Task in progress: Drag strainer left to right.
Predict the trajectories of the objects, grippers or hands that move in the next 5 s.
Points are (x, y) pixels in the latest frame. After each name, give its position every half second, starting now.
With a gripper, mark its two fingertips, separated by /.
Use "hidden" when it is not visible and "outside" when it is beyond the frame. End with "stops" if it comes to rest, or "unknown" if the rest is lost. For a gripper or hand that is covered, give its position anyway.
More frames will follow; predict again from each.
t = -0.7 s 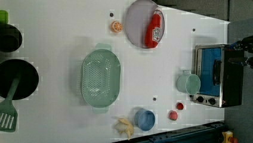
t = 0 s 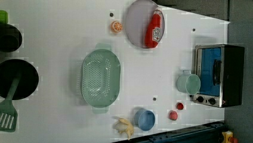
green oval strainer: (100, 78) (100, 78) (100, 78) (100, 78) (101, 78) (104, 79) (117, 76) (128, 71) (141, 71) (153, 72) (166, 73)
black robot gripper: outside outside (113, 86)/(123, 107) (111, 78)/(117, 98) (108, 68)/(110, 88) (108, 70)/(110, 88) (116, 67)/(118, 85) (130, 62)/(130, 80) (141, 63)/(141, 80) (153, 65)/(153, 81) (165, 66)/(165, 82)

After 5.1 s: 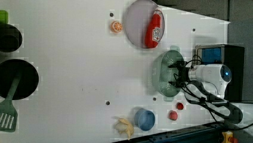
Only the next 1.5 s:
black robot gripper: (168, 67)/(168, 82) (170, 69)/(172, 84) (182, 66)/(188, 83) (225, 72)/(233, 89)

